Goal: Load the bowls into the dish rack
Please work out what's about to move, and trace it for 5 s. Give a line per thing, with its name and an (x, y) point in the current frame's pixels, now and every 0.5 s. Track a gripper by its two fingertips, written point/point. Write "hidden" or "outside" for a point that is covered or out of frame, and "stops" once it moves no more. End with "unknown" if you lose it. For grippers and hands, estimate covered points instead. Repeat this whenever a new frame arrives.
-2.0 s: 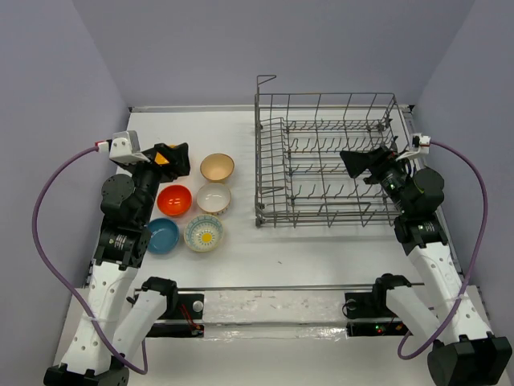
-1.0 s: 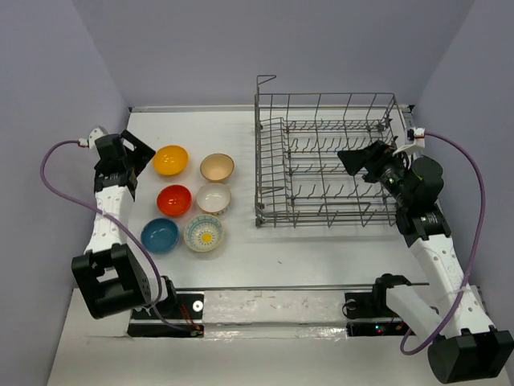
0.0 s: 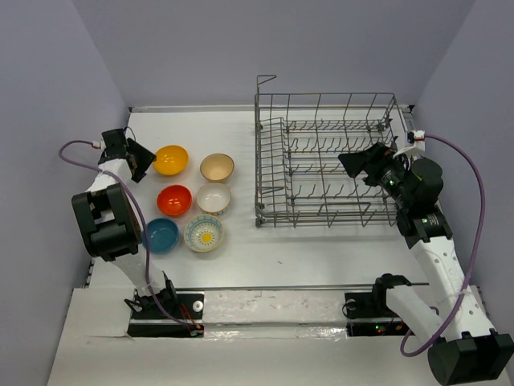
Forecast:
yellow bowl: (170, 160) (170, 160) (171, 160) (167, 148) (186, 107) (235, 98) (281, 119) (301, 130) (304, 132) (303, 131) (316, 127)
robot's left gripper: (146, 172)/(155, 159) (151, 175)/(159, 165) (158, 176)/(162, 170) (159, 166)/(159, 166) (154, 110)/(154, 110) (221, 101)/(221, 101) (265, 120)/(265, 120) (284, 129)/(284, 129) (285, 127)/(285, 127) (281, 125)/(286, 126) (269, 119)/(295, 124)
robot's right gripper: (339, 155)/(356, 160) (340, 154)/(357, 160) (340, 155)/(357, 161) (339, 155)/(357, 161) (335, 146)/(353, 151) (315, 130)/(333, 130) (297, 131)/(318, 131) (311, 126)/(321, 127) (315, 127)/(318, 127) (316, 127)/(316, 127) (333, 124)/(333, 124)

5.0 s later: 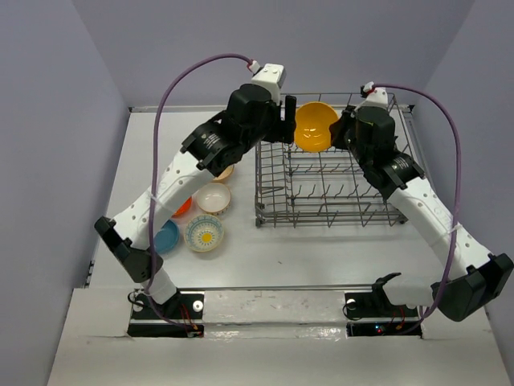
yellow bowl: (316, 127) hidden (360, 104) (367, 107) (356, 114) (354, 117) (353, 122) (351, 127) (349, 132) hidden (349, 132)
robot's left gripper: (268, 119)/(295, 125) (188, 132)/(220, 133) (187, 157)/(214, 156) (187, 155)/(213, 153) (190, 156)/(215, 154) (190, 156)/(215, 154) (191, 156)/(217, 155) (192, 156)/(217, 155) (192, 157)/(217, 155) (186, 158)/(211, 154) (175, 168)/(199, 160)
robot's right gripper: (333, 124)/(333, 124) (369, 100)/(369, 100) (367, 95)/(367, 95) (374, 98)/(374, 98) (364, 107)/(364, 107) (362, 110)/(362, 110) (360, 114)/(361, 114) (353, 121)/(359, 118) (341, 120)/(350, 117) (336, 102)/(349, 100) (337, 99)/(357, 101)

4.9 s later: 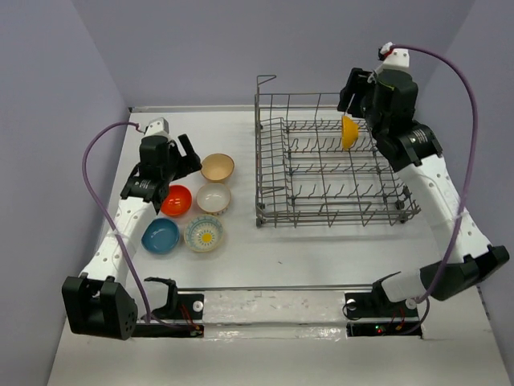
tan bowl: (217, 167) (217, 167) (217, 167) (217, 167) (217, 167) (217, 167) (215, 161) (216, 124) (256, 112) (296, 125) (311, 131)
robot's left gripper: (175, 166)/(199, 158) (184, 176)/(204, 168) (188, 177)/(207, 170) (194, 173)/(208, 167) (199, 174)/(206, 170) (203, 173)/(206, 172) (204, 171)/(204, 171) (193, 124)/(193, 124) (242, 106)/(242, 106) (280, 122)/(280, 122) (294, 128)/(294, 128)
robot's right gripper: (340, 90)/(360, 93) (322, 131)/(339, 132) (320, 138)/(336, 138) (319, 140)/(335, 140) (320, 140)/(335, 140) (322, 140)/(337, 140) (320, 140)/(335, 140) (316, 139)/(331, 139) (314, 125)/(328, 125) (316, 124)/(330, 125) (322, 125)/(334, 127)

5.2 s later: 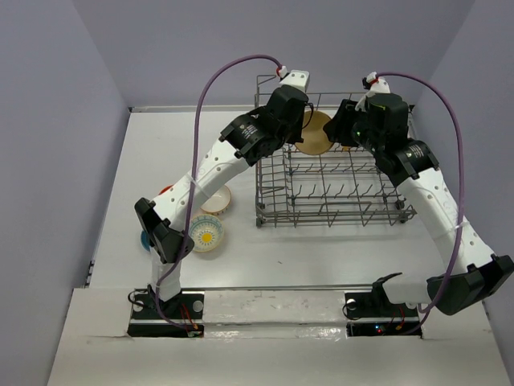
tan bowl: (314, 133) (315, 129) (322, 133) (329, 136) hidden (399, 153) (400, 162) (400, 165) (399, 166) (397, 168) (395, 170)
robot's left gripper: (296, 128)/(296, 128) (297, 124)/(297, 124) (297, 124)/(303, 125) (271, 120)/(299, 125) (196, 155)/(225, 157) (205, 168)/(231, 169) stops
robot's right gripper: (324, 126)/(335, 127) (326, 130)/(333, 130) (330, 130)/(331, 130) (360, 137)/(361, 137) (407, 145)/(408, 145) (413, 139)/(413, 139) (407, 152)/(408, 152) (409, 156)/(409, 156) (406, 156)/(407, 156) (405, 157)/(405, 157) (402, 157)/(405, 155)

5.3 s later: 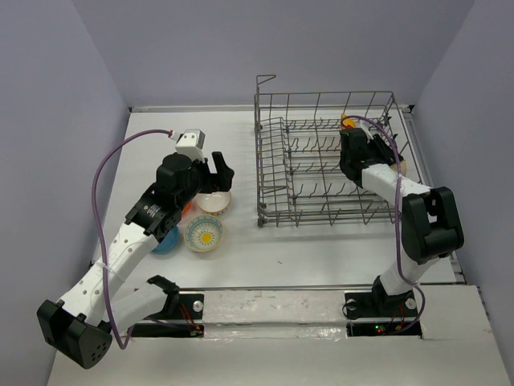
tan bowl: (394, 170) (391, 173) (388, 174) stops
robot's left gripper: (207, 170)/(233, 171) (206, 170)/(232, 171) (206, 171)/(232, 172) (190, 169)/(216, 165) (176, 192)/(197, 179) (162, 200)/(181, 183) (154, 211)/(171, 193) (174, 204)/(194, 191) (191, 206)/(211, 196) (199, 205)/(216, 196) (207, 201)/(211, 199)
robot's right gripper: (399, 159)/(403, 157) (392, 164)/(397, 160) (383, 161)/(391, 156) (361, 143)/(373, 142) (336, 156)/(347, 157) (330, 170)/(340, 170) stops

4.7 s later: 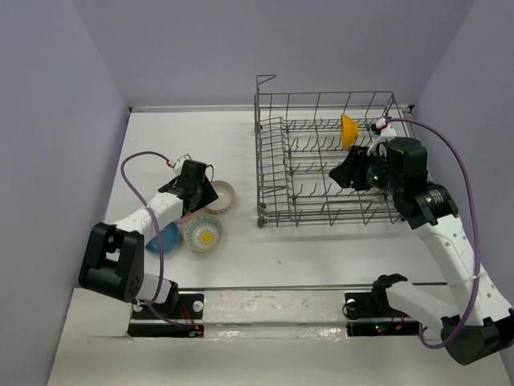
white bowl with orange rim: (218, 197) (222, 195) (223, 193) (220, 126) (280, 118) (321, 130) (329, 135) (333, 139) (337, 143) (343, 144) hidden
robot's left gripper: (202, 203)/(214, 196) (208, 201)/(211, 200) (209, 196)/(209, 196) (195, 122)/(195, 122) (262, 119)/(262, 119) (303, 127)/(303, 127) (309, 133)/(309, 133) (315, 133)/(315, 133) (313, 128)/(329, 131) (283, 131)/(308, 135) (203, 156)/(225, 155)
robot's right gripper: (328, 173)/(339, 172) (327, 173)/(338, 173) (327, 173)/(338, 173) (328, 155)/(339, 155) (331, 135)/(342, 136) (341, 131)/(353, 132) (344, 133)/(354, 135) (350, 137)/(351, 137) (352, 143)/(353, 143) (377, 143)/(378, 143) (399, 153)/(400, 153)

